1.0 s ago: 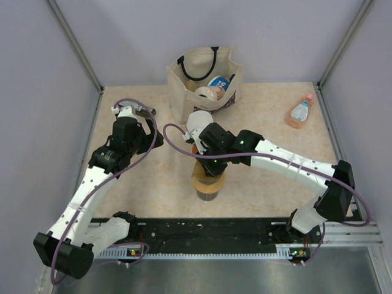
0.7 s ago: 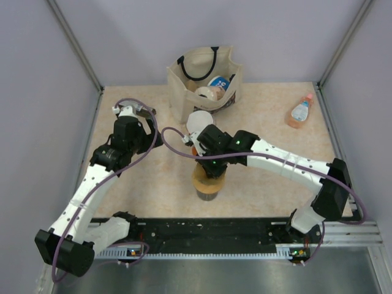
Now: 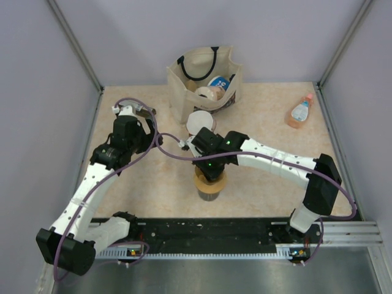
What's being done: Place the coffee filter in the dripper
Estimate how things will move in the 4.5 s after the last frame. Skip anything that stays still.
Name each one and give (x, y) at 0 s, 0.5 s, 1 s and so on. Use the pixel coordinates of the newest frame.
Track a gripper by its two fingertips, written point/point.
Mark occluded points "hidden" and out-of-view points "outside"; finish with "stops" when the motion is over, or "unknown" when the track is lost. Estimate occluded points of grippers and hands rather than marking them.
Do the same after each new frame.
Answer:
robot's left gripper: (140, 145)/(161, 137) (142, 144)/(162, 137) (162, 147)/(179, 145) (183, 157)/(193, 160) (189, 161)/(200, 163) (188, 161)/(200, 163) (186, 164)/(199, 166) (187, 165)/(200, 167) (176, 140)/(192, 144) (116, 148)/(132, 134)
robot's right gripper: (208, 179)/(209, 178) (208, 179)/(209, 177) (206, 172)/(208, 170) (207, 170)/(210, 166) (216, 160)/(235, 147) (217, 169)/(236, 159) (215, 170)/(233, 160) (215, 171)/(233, 161) (214, 146)/(235, 136) (277, 129)/(298, 138)

